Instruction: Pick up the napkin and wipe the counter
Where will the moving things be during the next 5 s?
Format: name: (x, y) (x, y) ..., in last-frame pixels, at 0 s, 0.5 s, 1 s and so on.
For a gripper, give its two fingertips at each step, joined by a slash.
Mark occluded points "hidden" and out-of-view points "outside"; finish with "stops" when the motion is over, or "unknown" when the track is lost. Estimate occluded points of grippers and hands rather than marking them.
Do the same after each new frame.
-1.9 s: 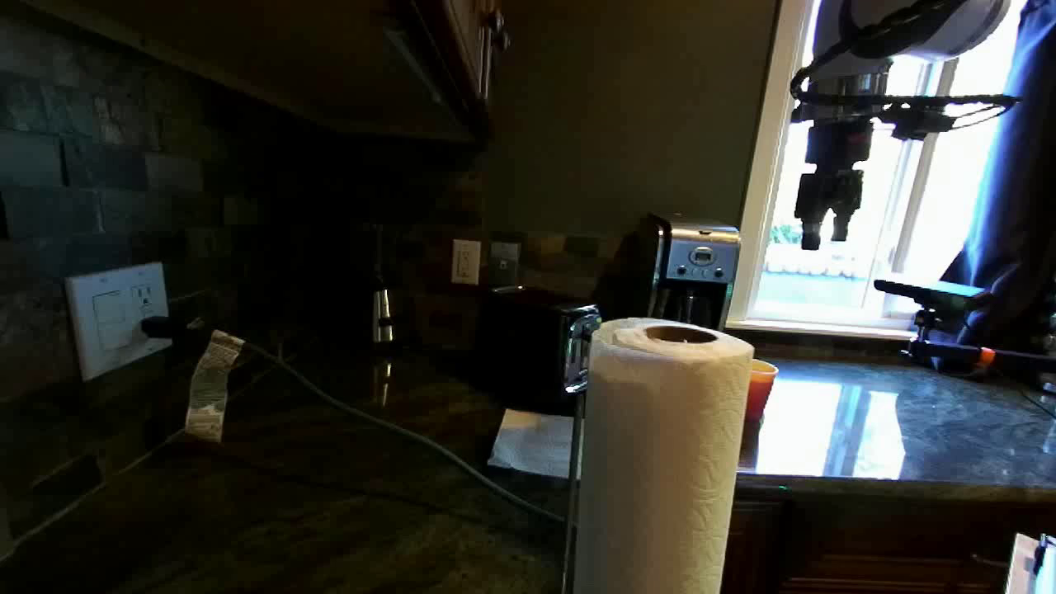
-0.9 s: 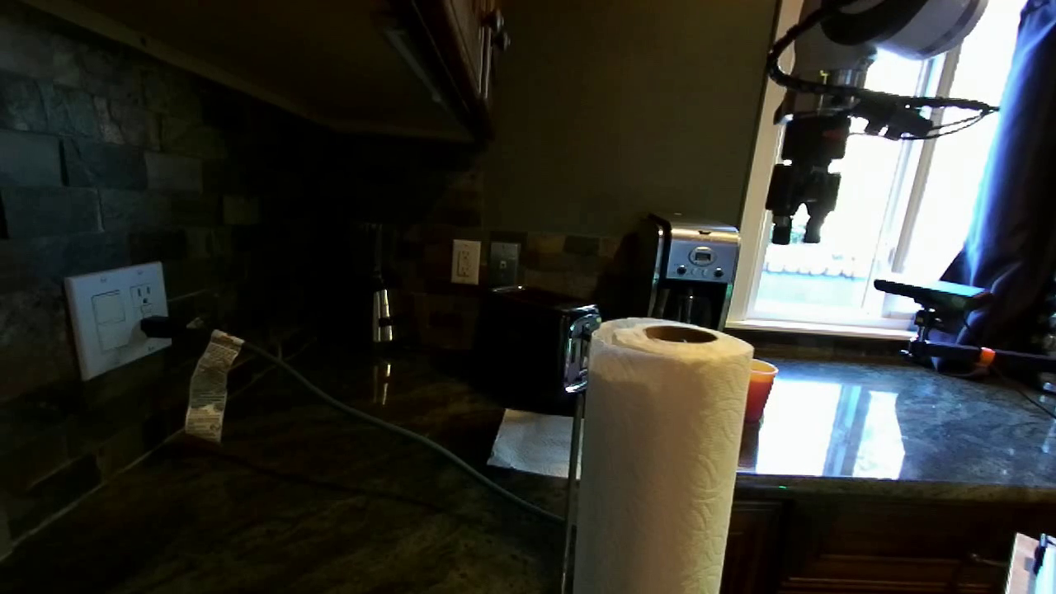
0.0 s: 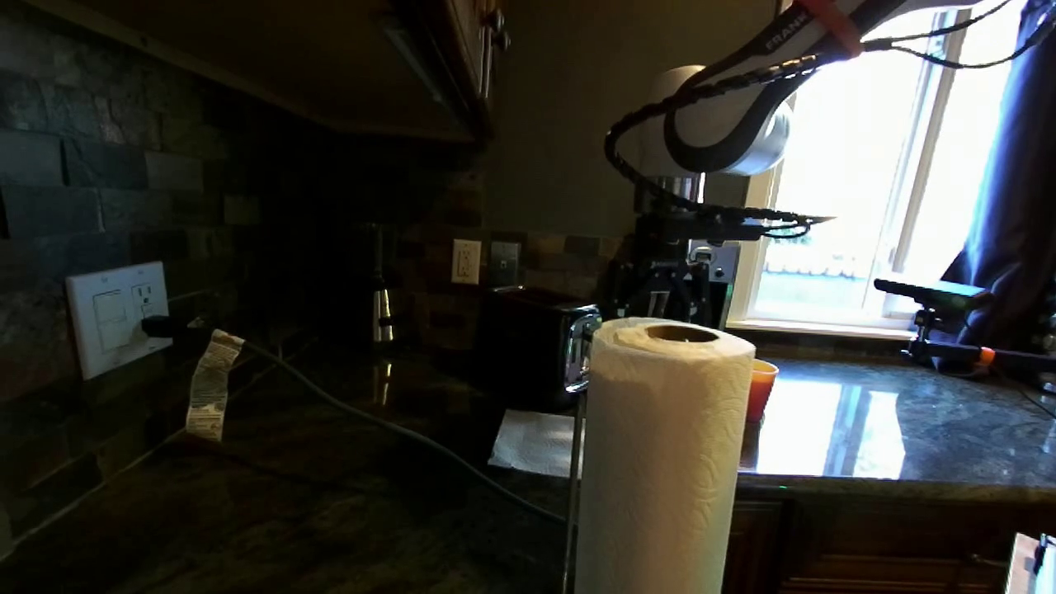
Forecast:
white paper napkin: (558, 447) (558, 447) (558, 447) (558, 447) (558, 447) (556, 447) (549, 443) (542, 433) (549, 420) (517, 372) (487, 345)
gripper: (679, 330)/(627, 333) (679, 326)/(626, 329) (664, 375)/(612, 377) (636, 406)/(585, 409) (602, 416)/(555, 421) (587, 443)/(552, 449) (553, 440)/(548, 441) (529, 410)/(529, 410) (564, 413)/(564, 413) (529, 355)/(528, 355) (482, 313)/(482, 313)

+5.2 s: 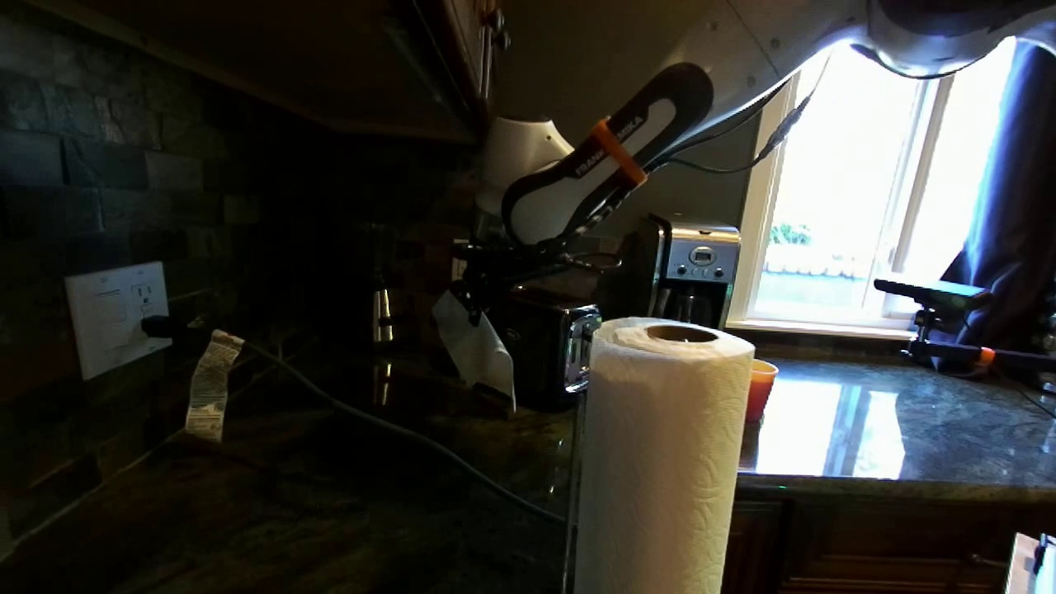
white paper napkin: (475, 346) (464, 373) (461, 381) (460, 386) (442, 394) (423, 403) (429, 417) (459, 437) (491, 455) (505, 462) (492, 442)
gripper: (476, 322)/(475, 323) (460, 364)/(459, 364) (457, 380)/(457, 380) (456, 386)/(456, 386) (442, 387)/(441, 387) (416, 407)/(416, 408) (413, 424)/(413, 425) (455, 436)/(455, 436) (491, 454)/(490, 454) (509, 462)/(509, 462) (492, 430)/(492, 430)

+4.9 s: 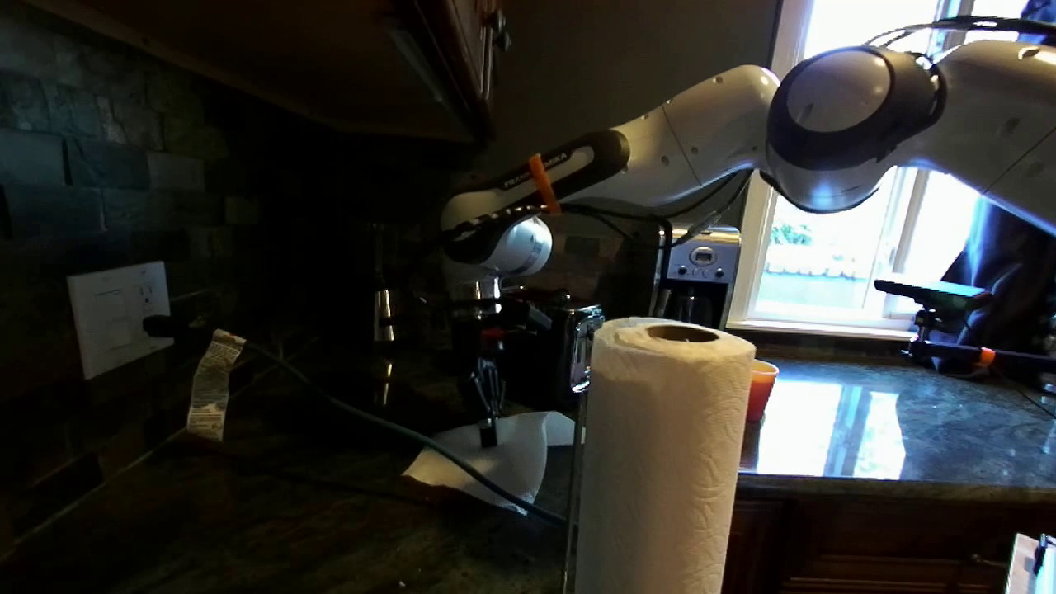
white paper napkin: (493, 457) (486, 400) (447, 342) (431, 317) (426, 303) (398, 317) (382, 332) (373, 345) (365, 358) (366, 373) (378, 389)
gripper: (494, 446)/(494, 446) (481, 378)/(481, 378) (449, 317)/(449, 317) (436, 290)/(436, 290) (435, 287)/(435, 287) (407, 301)/(406, 301) (372, 317)/(372, 318) (369, 337)/(369, 337) (379, 354)/(379, 354) (376, 380)/(376, 380) (379, 401)/(379, 402)

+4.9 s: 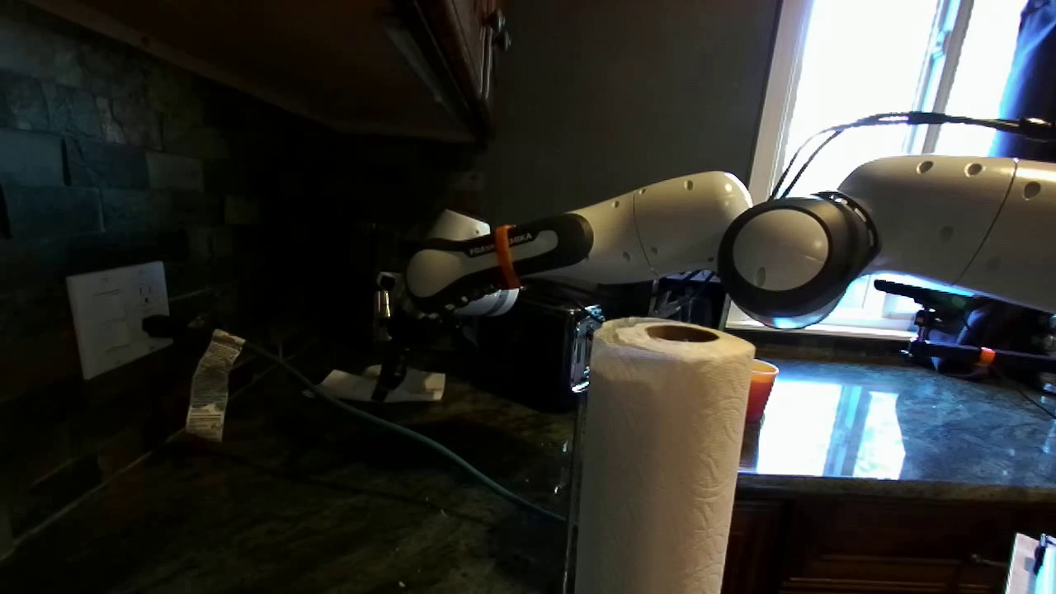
white paper napkin: (378, 386) (382, 407) (397, 421) (406, 424) (435, 444) (468, 461) (501, 474) (500, 460) (469, 428) (428, 391) (417, 373)
gripper: (380, 398)/(380, 399) (382, 418)/(382, 418) (411, 437)/(411, 437) (411, 437)/(411, 438) (438, 462)/(438, 462) (486, 481)/(486, 481) (527, 488)/(528, 487) (518, 475)/(518, 475) (472, 416)/(472, 416) (425, 370)/(425, 370) (395, 360)/(395, 360)

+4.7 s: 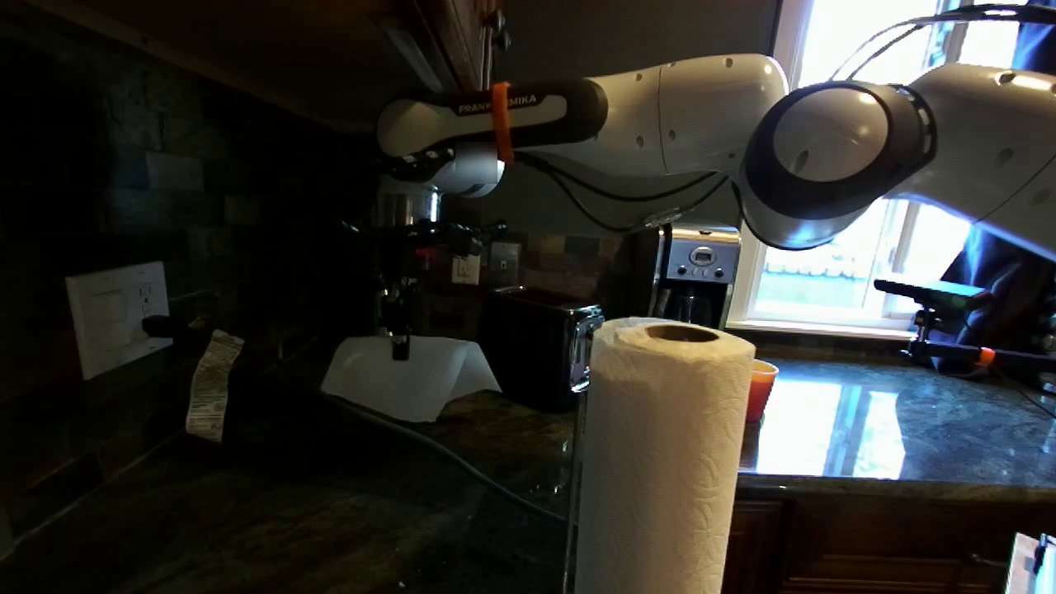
white paper napkin: (409, 375) (424, 371) (439, 367) (436, 362) (418, 363) (406, 367) (400, 370) (393, 375) (381, 381) (376, 385) (375, 388)
gripper: (405, 359)/(404, 359) (397, 363)/(397, 364) (432, 357)/(431, 358) (440, 358)/(440, 358) (422, 355)/(422, 356) (411, 370)/(411, 370) (412, 368)/(411, 369) (402, 372)/(402, 373) (385, 385)/(385, 385) (377, 394)/(377, 395) (378, 399)/(378, 400)

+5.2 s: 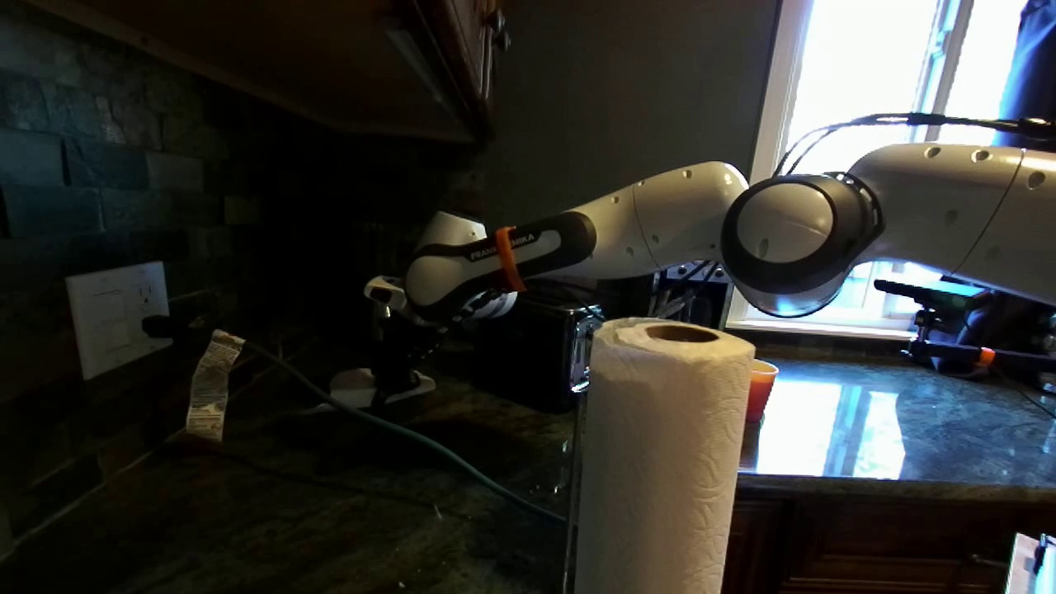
white paper napkin: (375, 389) (375, 394) (370, 399) (376, 399) (373, 407) (390, 418) (420, 429) (457, 439) (479, 446) (487, 450) (499, 455)
gripper: (378, 404)/(379, 404) (381, 408)/(382, 408) (380, 410)/(380, 411) (386, 413)/(386, 413) (383, 425)/(383, 425) (398, 434)/(398, 434) (438, 448)/(438, 448) (480, 457)/(480, 457) (505, 463)/(506, 463) (504, 464)/(504, 464) (518, 471)/(518, 471)

